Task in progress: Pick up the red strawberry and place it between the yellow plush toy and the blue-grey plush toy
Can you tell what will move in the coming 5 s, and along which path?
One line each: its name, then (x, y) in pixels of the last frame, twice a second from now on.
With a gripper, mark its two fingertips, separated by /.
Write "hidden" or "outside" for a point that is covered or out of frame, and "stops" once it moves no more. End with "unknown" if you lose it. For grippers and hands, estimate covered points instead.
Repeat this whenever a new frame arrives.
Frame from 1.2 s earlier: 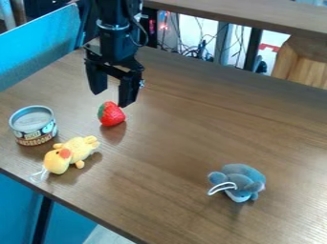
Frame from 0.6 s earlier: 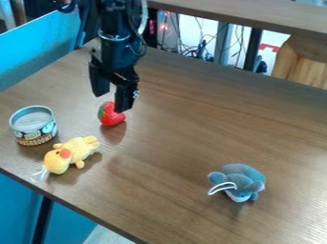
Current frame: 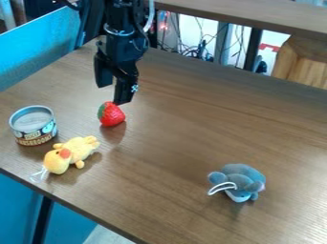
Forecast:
red toy strawberry: (111, 114) (111, 115) (109, 118) (110, 120) (117, 127) (121, 144) (125, 162) (125, 178) (123, 185) (124, 185) (126, 185)
black robot gripper: (104, 86)/(122, 103) (113, 98)/(129, 114) (106, 113)/(122, 127) (103, 119)/(120, 133) (110, 127)/(128, 141) (114, 143)/(133, 160) (119, 160)/(138, 180) (119, 175)/(137, 198) (117, 184)/(135, 209) (128, 160)/(149, 185) (147, 121)/(172, 146)

